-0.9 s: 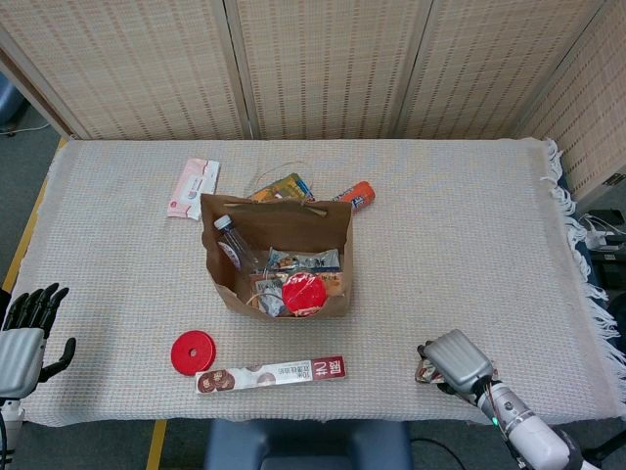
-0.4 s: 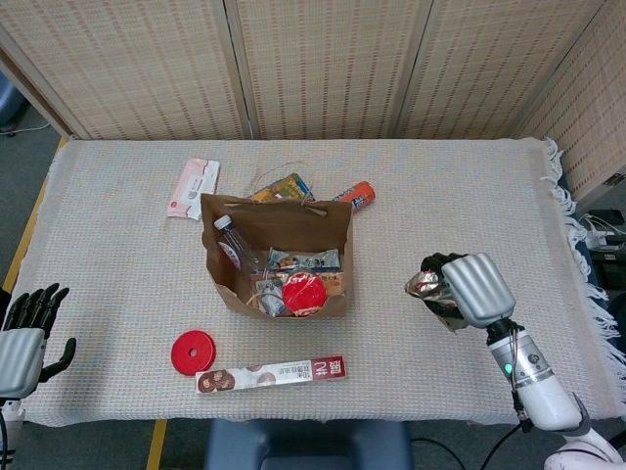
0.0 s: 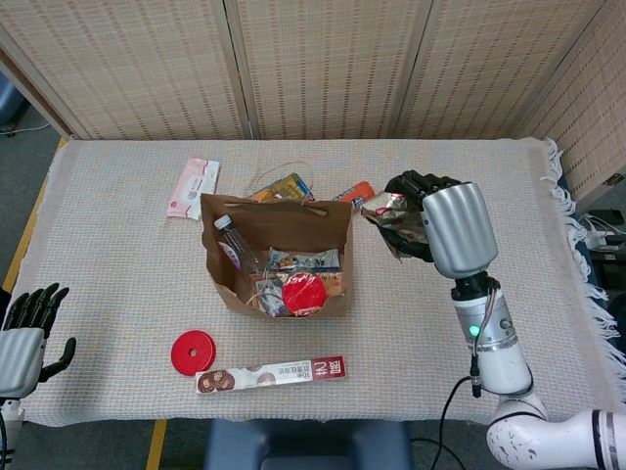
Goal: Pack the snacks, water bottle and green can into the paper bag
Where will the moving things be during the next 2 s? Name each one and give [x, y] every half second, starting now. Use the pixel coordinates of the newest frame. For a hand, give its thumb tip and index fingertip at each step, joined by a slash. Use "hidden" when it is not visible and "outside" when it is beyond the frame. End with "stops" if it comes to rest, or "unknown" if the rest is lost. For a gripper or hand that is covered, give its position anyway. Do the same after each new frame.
gold foil snack packet: [396, 221] [293, 199] [275, 216] [306, 236] [315, 240]
right robot hand: [382, 231]/[387, 190] [291, 212]/[289, 170] [277, 228]/[269, 189] [304, 233]/[292, 166] [403, 271]/[402, 199]

